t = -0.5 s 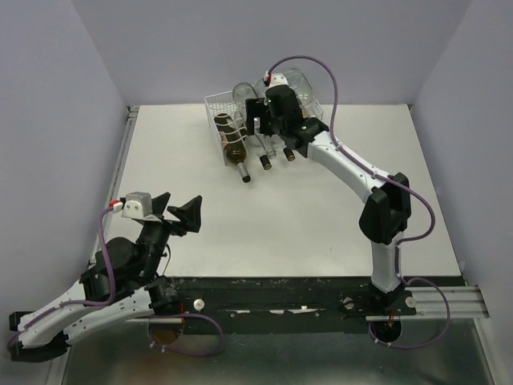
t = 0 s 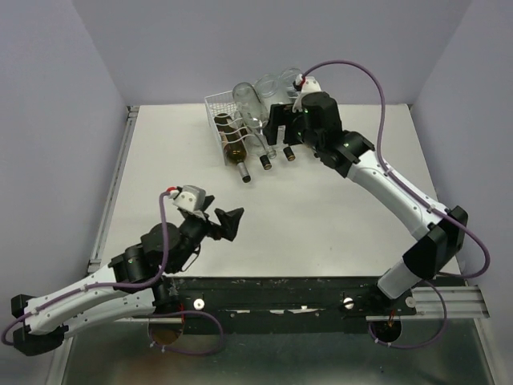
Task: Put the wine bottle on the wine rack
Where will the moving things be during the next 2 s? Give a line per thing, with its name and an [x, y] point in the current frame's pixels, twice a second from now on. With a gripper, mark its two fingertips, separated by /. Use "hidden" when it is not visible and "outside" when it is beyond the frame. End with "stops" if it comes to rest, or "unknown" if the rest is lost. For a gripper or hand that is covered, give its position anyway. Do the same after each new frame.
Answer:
robot's left gripper: [215, 197]/[242, 208] [241, 216]/[266, 226] [235, 214]/[261, 221] [212, 191]/[241, 199] [193, 191]/[223, 198]
robot's right gripper: [265, 130]/[292, 126] [310, 164]/[340, 162] [339, 170]/[371, 172] [356, 175]/[389, 177] [364, 180]/[397, 181]

